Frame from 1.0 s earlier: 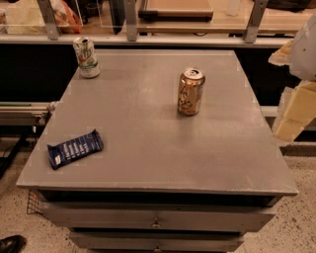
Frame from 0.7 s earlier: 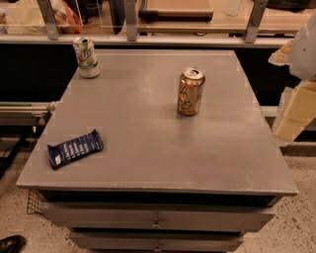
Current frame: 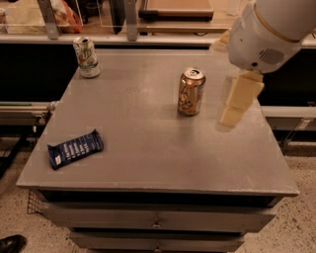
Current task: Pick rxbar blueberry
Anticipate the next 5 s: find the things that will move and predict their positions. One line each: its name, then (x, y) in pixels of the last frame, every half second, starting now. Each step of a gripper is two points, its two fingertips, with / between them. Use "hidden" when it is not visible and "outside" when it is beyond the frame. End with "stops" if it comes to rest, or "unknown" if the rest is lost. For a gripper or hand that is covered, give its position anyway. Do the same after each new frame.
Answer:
robot gripper: (225, 128)/(225, 111) (187, 122)/(189, 104) (182, 121)/(185, 103) (151, 139)/(154, 118) (124, 154)/(127, 130) (104, 163)/(108, 137) (89, 168)/(94, 139) (85, 169)/(89, 140) (82, 168)/(86, 142) (82, 163)/(84, 147) (80, 160)/(82, 149)

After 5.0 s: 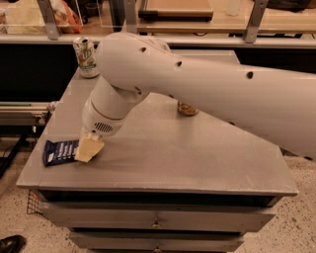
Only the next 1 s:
blue rxbar snack bar: (71, 151) (79, 143) (106, 111)
robot gripper: (80, 160)/(82, 149) (90, 151)/(91, 140) (117, 120)/(118, 109)

